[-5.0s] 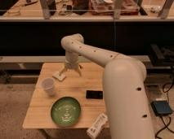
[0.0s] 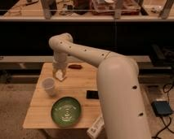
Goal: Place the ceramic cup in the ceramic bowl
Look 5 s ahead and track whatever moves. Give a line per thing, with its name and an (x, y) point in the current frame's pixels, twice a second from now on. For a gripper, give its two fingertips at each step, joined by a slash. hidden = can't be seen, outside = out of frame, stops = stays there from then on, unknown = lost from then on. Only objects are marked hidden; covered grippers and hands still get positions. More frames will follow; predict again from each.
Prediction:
robot's right gripper: (64, 77)/(53, 76) (66, 77)/(55, 77) (67, 78)/(56, 78) (63, 81)/(53, 81) (63, 82)/(52, 81) (63, 83)/(53, 83) (65, 83)/(49, 83) (65, 78)/(47, 77) (63, 79)/(44, 77) (60, 81)/(42, 82) (59, 83)/(45, 83)

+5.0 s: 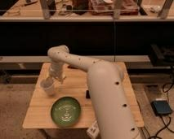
white cup: (48, 87) (49, 88) (50, 90) (51, 91) (53, 93) (54, 94) (55, 96) (56, 97) (57, 99) (59, 100) (60, 102)
robot's right gripper: (59, 83)/(45, 83) (55, 84)/(48, 85) (58, 84)/(51, 84) (64, 86)/(56, 86) (65, 83)/(57, 83) (67, 86)/(60, 86) (69, 87)/(62, 87) (69, 92)/(62, 92) (69, 94)/(62, 94) (69, 98)/(61, 97) (68, 99)/(61, 99)

